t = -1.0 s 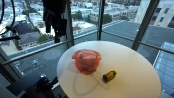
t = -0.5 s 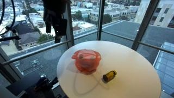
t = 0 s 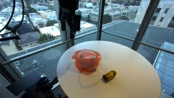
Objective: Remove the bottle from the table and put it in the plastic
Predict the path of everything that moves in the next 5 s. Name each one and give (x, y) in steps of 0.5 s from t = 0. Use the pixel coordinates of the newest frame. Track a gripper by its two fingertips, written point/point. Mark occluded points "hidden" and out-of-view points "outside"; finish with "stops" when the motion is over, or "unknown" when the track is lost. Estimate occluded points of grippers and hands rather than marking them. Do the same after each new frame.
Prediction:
brown bottle with yellow label: (110, 76) (110, 76) (110, 76) (110, 76) (110, 76) (110, 76) (110, 76) (110, 76) (110, 76) (110, 75) (109, 70)
gripper: (71, 39)/(63, 32) (92, 40)/(84, 34) (106, 54)/(98, 47) (110, 60)/(101, 52) (109, 61)/(101, 53) (111, 69)/(104, 61) (116, 75)/(108, 66) (119, 78)/(111, 70) (116, 78)/(110, 70) (113, 78)/(109, 73) (113, 73)/(109, 69)

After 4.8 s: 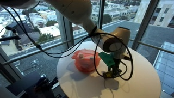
brown bottle with yellow label: (110, 74) (108, 62) (101, 53) (95, 50) (93, 50) (91, 51) (88, 53) (86, 57) (86, 60) stops
gripper: (113, 77)/(109, 72) (111, 65)/(108, 61) (103, 55)/(100, 52) (96, 52)/(95, 49) (95, 53)/(94, 49) (92, 53)/(91, 50) (89, 55)/(88, 52) (88, 59)/(87, 56) (87, 61)/(86, 59) (88, 63)/(86, 59) (88, 61)/(85, 56)

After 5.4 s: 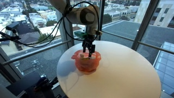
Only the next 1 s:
gripper: (90, 57)/(84, 53) (93, 51)/(86, 47) (94, 42)/(86, 39)

